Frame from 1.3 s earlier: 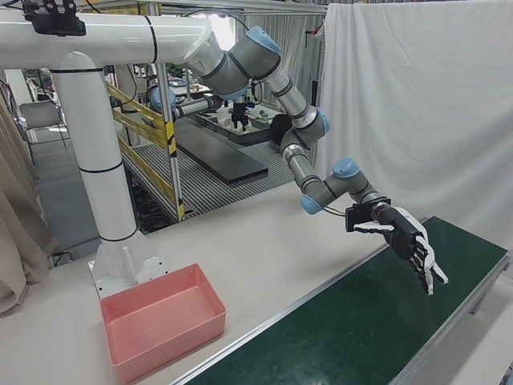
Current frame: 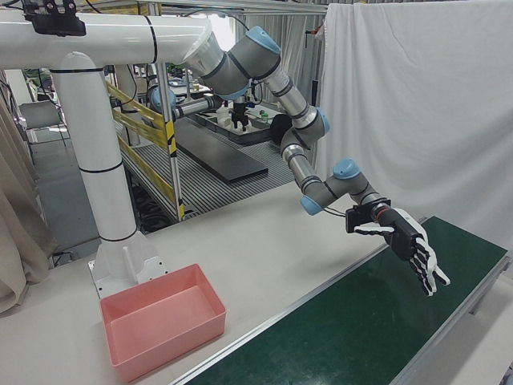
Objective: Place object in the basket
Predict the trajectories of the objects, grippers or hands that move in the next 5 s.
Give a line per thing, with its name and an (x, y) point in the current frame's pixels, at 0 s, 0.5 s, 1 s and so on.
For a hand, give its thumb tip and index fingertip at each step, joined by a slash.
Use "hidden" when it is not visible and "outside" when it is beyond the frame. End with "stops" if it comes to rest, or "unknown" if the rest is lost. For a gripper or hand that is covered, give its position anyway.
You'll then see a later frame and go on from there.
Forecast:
clear plastic bottle with red cap: hidden hidden (179, 382) (205, 378) (226, 374) (245, 370) (261, 365) (275, 358) (289, 351) (301, 343) (313, 335)
five-fingered robot hand: (355, 229)/(449, 283) (357, 227)/(451, 281) (359, 225)/(454, 278) (357, 229)/(456, 280) (338, 242)/(440, 300) (316, 256)/(420, 323) (308, 266)/(413, 338) (308, 273)/(413, 349) (307, 281)/(413, 360) (296, 287)/(399, 371) (283, 291)/(380, 382)

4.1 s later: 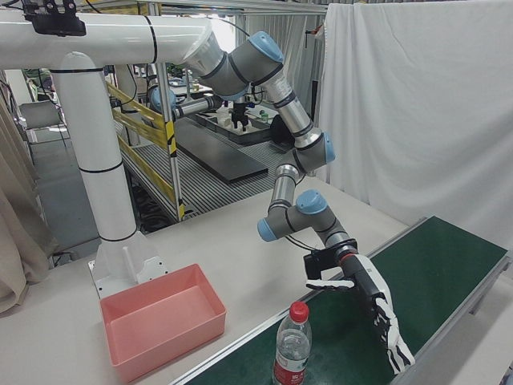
clear plastic bottle with red cap: (293, 350) (304, 341) (315, 333) (325, 325) (308, 310) (287, 294) (265, 278) (239, 275) (216, 271) (209, 264) (199, 267)
five-fingered robot hand: (307, 283)/(413, 363) (293, 288)/(394, 374) (283, 292)/(375, 378) (284, 293)/(355, 365) (273, 288)/(324, 341) (258, 281)/(292, 315) (244, 275)/(259, 289) (213, 250)/(228, 287) (187, 225)/(200, 282) (179, 205)/(186, 261) (173, 190)/(174, 246)

